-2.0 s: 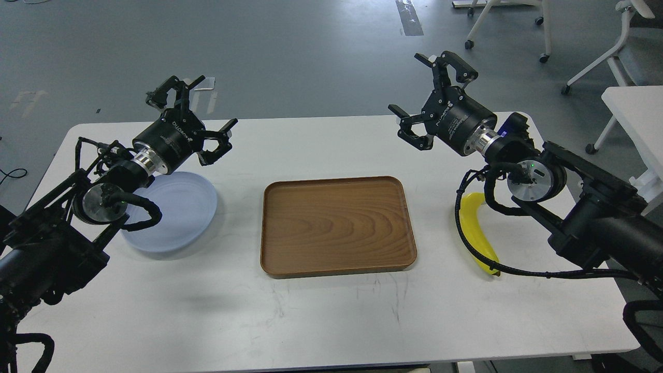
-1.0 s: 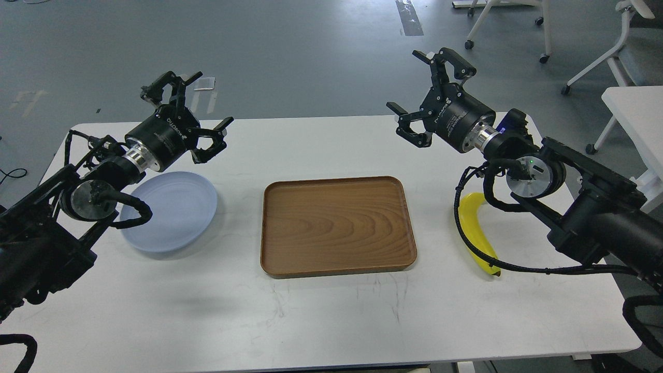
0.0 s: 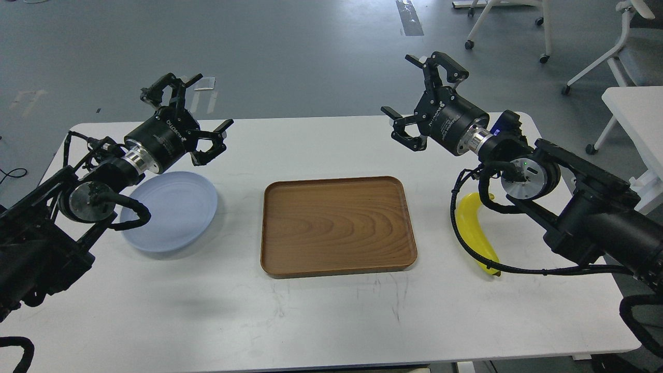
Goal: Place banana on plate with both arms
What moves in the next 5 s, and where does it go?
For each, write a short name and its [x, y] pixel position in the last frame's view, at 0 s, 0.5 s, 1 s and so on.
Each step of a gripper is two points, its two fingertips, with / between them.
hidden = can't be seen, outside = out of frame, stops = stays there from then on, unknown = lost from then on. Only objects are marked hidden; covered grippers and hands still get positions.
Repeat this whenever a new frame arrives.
robot's left gripper: [197, 73]/[228, 114] [197, 74]/[228, 115] [197, 74]/[228, 115] [197, 74]/[228, 115] [195, 73]/[226, 114] [161, 45]/[187, 90] [182, 17]/[182, 52] [193, 116]/[167, 123] [151, 170]/[115, 169] [144, 192]/[109, 193] [140, 199]/[108, 203]
robot's right gripper: [409, 58]/[385, 105] [404, 58]/[381, 105] [403, 59]/[380, 106] [401, 60]/[378, 107] [398, 60]/[375, 107] [401, 58]/[378, 105] [408, 57]/[384, 104] [433, 54]/[406, 100] stops

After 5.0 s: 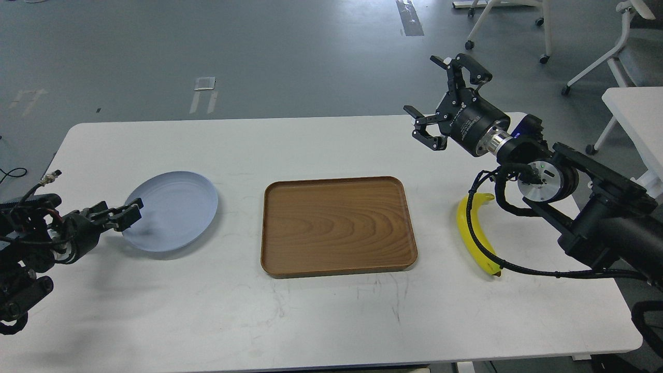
light blue plate: [169, 211] [169, 211] [168, 211] [182, 202] [247, 179] [309, 210] [326, 217] stops
robot's left gripper: [140, 200]/[108, 204] [134, 203]/[117, 205] [127, 207]/[125, 207] [130, 197]/[130, 197] [211, 150]/[211, 150] [290, 184]/[290, 184] [302, 184]/[302, 184] [314, 195]/[286, 180] [314, 89]/[286, 97] [278, 3]/[291, 55] [235, 46]/[255, 95]
robot's right gripper: [434, 59]/[408, 104] [434, 60]/[409, 105] [435, 60]/[409, 105] [436, 58]/[410, 103] [488, 40]/[456, 85] [534, 66]/[498, 107] [540, 66]/[504, 107] [542, 66]/[506, 108] [552, 56]/[515, 99] [545, 58]/[527, 103] [506, 99]/[518, 129]

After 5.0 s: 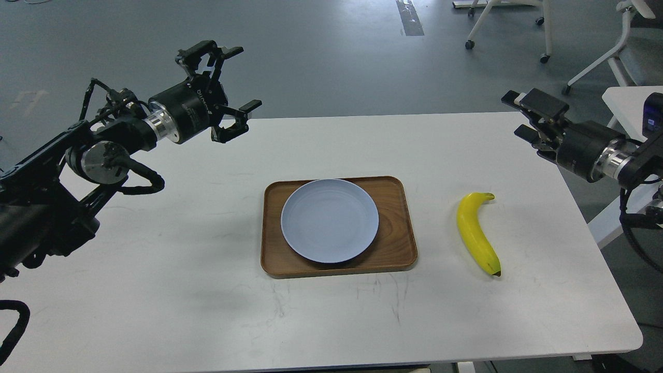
yellow banana: [476, 232] [476, 232] [476, 232] [476, 232] [480, 229] [450, 176] [353, 191] [343, 213] [330, 218] stops
robot's left gripper: [234, 47]/[254, 95] [217, 62]/[238, 108] [217, 62]/[239, 108] [220, 60]/[242, 106] [219, 61]/[240, 107] [220, 60]/[241, 106] [219, 56]/[240, 103] [212, 52]/[234, 100] [209, 54]/[232, 101] [205, 49]/[229, 96] [216, 58]/[240, 104]
robot's right gripper: [506, 100]/[519, 130] [525, 176]/[558, 186] [477, 196]/[510, 199] [461, 216]/[491, 215] [463, 221]/[474, 221] [443, 169]/[451, 168] [336, 192]/[343, 188] [328, 219]/[334, 214] [312, 226]/[323, 217] [307, 219]/[333, 200] [336, 67]/[356, 93]

